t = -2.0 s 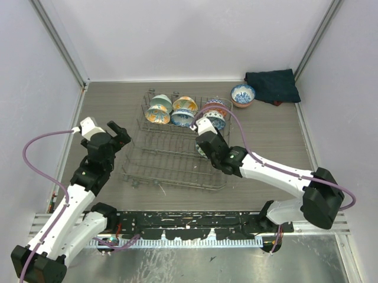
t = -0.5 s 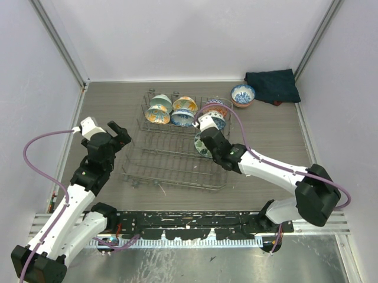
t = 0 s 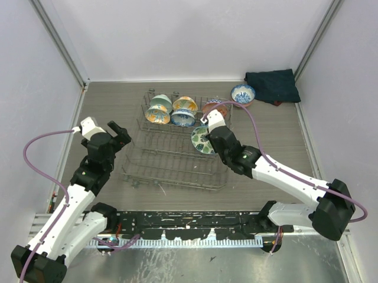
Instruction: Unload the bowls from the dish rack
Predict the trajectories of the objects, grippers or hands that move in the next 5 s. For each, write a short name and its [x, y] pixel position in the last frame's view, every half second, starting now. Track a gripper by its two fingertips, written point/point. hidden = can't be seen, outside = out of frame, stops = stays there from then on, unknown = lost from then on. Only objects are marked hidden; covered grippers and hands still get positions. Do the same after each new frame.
green leaf-patterned bowl: [204, 140] [204, 128] [229, 89] [234, 89] [238, 90] [243, 92] stops
robot's right gripper: [217, 136]/[218, 135] [218, 125]/[219, 125] [242, 92]/[243, 92] [249, 93]/[249, 94] [250, 95]/[251, 96] [251, 97]/[251, 98] [249, 94]/[252, 97] [250, 94]/[255, 99] [239, 118]/[247, 122] [230, 138]/[241, 141] [227, 158]/[238, 160]

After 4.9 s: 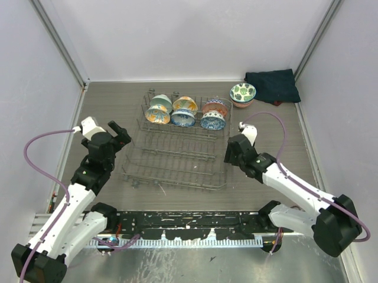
blue bowl with dotted outside: [213, 121] [213, 121] [213, 121] [211, 121] [208, 123] [208, 128] hidden hidden hidden [209, 130] [209, 130]
mint green bowl: [161, 104] [161, 104] [161, 104] [160, 102] [160, 101] [165, 100] stops
red bowl with blue zigzag outside: [214, 108] [214, 108] [214, 108] [214, 109] [212, 111] [214, 117] stops
robot's right gripper: [228, 155]/[239, 157] [227, 163]/[233, 164] [226, 163]/[228, 163] [222, 164]/[224, 164] [214, 167]/[216, 167] [200, 173]/[206, 173] [204, 172]/[212, 172] [199, 147]/[211, 144] [205, 124]/[217, 118] [203, 127]/[212, 121] [208, 126]/[214, 121]

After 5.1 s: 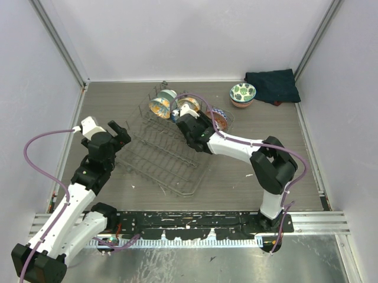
blue bowl with dotted outside: [209, 130] [209, 129] [207, 129] [208, 124] [211, 100] [229, 77] [242, 85] [241, 87] [241, 88] [243, 90] [243, 91]
robot's right gripper: [209, 125]/[214, 121] [209, 124]/[213, 122] [213, 123]/[214, 122] [216, 121]/[216, 120] [225, 99]/[226, 99] [249, 72]/[250, 72] [252, 87]/[253, 88] [251, 91]/[252, 91] stops

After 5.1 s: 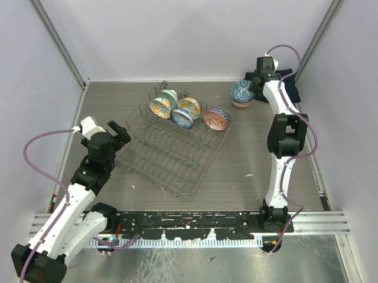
robot's right gripper: [252, 92]/[254, 93] [254, 83]/[261, 85] [189, 103]/[196, 100] [177, 120]/[183, 114] [180, 116]/[186, 110] [181, 115]/[185, 110] [186, 113]/[189, 109] [188, 112]/[190, 110] [190, 113]/[191, 111] [191, 108]/[192, 108] [196, 105]/[197, 105]

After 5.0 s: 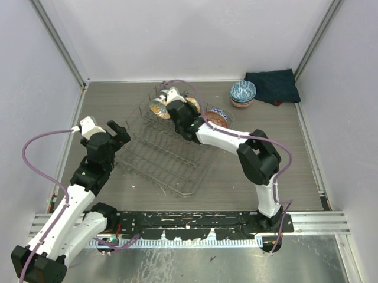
blue and white floral bowl: hidden [229, 90] [238, 104] [247, 117] [251, 124] stops
robot's right gripper: [195, 107]/[195, 106] [243, 92]/[244, 92] [262, 124]/[262, 125] [259, 132]/[259, 132] [258, 131]/[258, 131] [255, 126]/[259, 130] [255, 121]/[265, 130] [246, 109]/[262, 116] [189, 109]/[204, 104] [161, 108]/[173, 99] [161, 110]/[171, 103]

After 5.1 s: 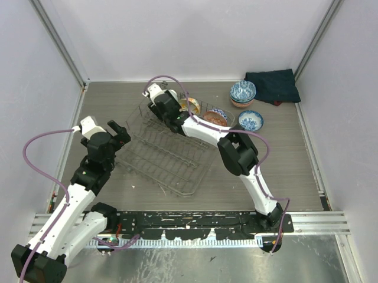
orange and blue floral bowl: hidden hidden hidden hidden [165, 101] [185, 94] [247, 96] [257, 112] [252, 117] stops
robot's right gripper: [162, 110]/[171, 102] [163, 106]/[170, 101] [166, 103]/[167, 102] [166, 105]/[167, 104] [174, 98]/[175, 97] [195, 85]/[196, 85] [261, 100]/[262, 100] [266, 121]/[267, 122] [262, 125]/[263, 126] [261, 124]/[262, 125] [260, 120]/[263, 122]

